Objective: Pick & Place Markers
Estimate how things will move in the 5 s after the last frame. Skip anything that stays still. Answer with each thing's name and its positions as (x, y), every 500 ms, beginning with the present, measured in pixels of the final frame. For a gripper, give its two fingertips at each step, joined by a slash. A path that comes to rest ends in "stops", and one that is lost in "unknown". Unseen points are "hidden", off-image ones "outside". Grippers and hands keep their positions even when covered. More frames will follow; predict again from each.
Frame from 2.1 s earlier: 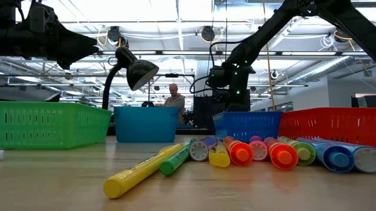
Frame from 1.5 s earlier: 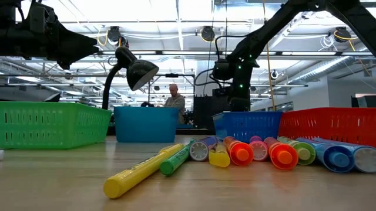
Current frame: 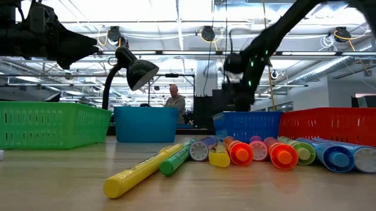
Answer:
green-capped white marker: hidden (231, 69) (270, 83) (309, 97) hidden hidden hidden hidden hidden hidden hidden
robot's right gripper: (237, 112)/(237, 111) (238, 65)/(239, 65) (295, 80)/(296, 80) (325, 95)/(325, 95) (322, 96)/(323, 98) (287, 81)/(288, 83) (245, 46)/(248, 44) (241, 69)/(245, 68) (245, 104)/(247, 103) (246, 123)/(248, 122) (248, 130)/(250, 128)

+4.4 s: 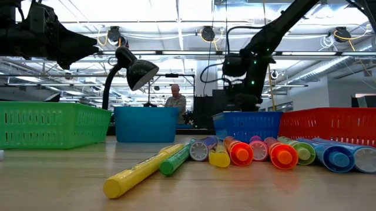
yellow-capped white marker: hidden hidden hidden hidden hidden hidden (252, 96) (279, 98) (306, 100) (327, 102) hidden
robot's right gripper: (246, 122)/(248, 121) (246, 128)/(248, 127) (253, 132)/(255, 130) (257, 131)/(258, 130) (258, 132)/(258, 132) (251, 115)/(251, 115) (253, 86)/(253, 86) (294, 79)/(294, 79) (312, 71)/(313, 72) (322, 102)/(323, 103) (324, 109)/(324, 109)

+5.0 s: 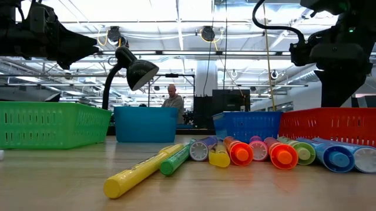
robot's right gripper: (324, 109)/(324, 109) (323, 109)/(324, 109) (316, 107)/(318, 107) (281, 89)/(282, 89) (277, 112)/(277, 111) (284, 131)/(284, 129) (295, 130)/(295, 128) (316, 114)/(318, 111) (324, 119)/(327, 116) (327, 129)/(334, 126) (326, 129)/(334, 128)

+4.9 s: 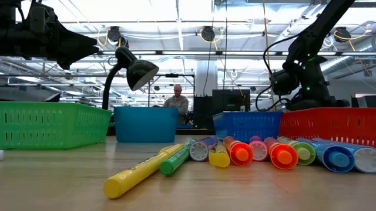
pink-capped white marker: hidden hidden hidden hidden (280, 97) (277, 80) (302, 83) (320, 97) (325, 98) stops
robot's right gripper: (328, 129)/(336, 128) (317, 131)/(326, 129) (334, 138)/(336, 137) (316, 127)/(317, 127) (275, 89)/(275, 89) (275, 74)/(275, 74) (299, 79)/(299, 80) (321, 94)/(321, 94) (318, 92)/(318, 92) stops

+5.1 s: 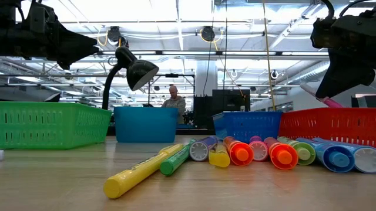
robot's right gripper: (316, 90)/(317, 93) (301, 81)/(302, 83) (266, 51)/(270, 51) (239, 59)/(240, 59) (251, 92)/(250, 92) (256, 126)/(254, 126) (260, 135)/(259, 134) (260, 135)/(260, 135) (253, 122)/(253, 122) (253, 100)/(253, 100) (260, 91)/(260, 91)

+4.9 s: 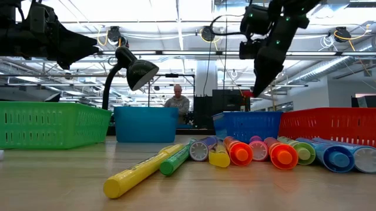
red-capped white marker: (260, 96) (281, 93) (310, 88) (328, 99) hidden hidden hidden hidden hidden hidden hidden
robot's right gripper: (257, 91)/(257, 91) (277, 89)/(277, 89) (301, 86)/(302, 86) (316, 98)/(317, 98) (319, 114)/(320, 114) (320, 115)/(321, 116) (316, 115)/(319, 115) (255, 67)/(256, 74) (217, 23)/(218, 24) (219, 30)/(221, 29) (230, 71)/(230, 68)

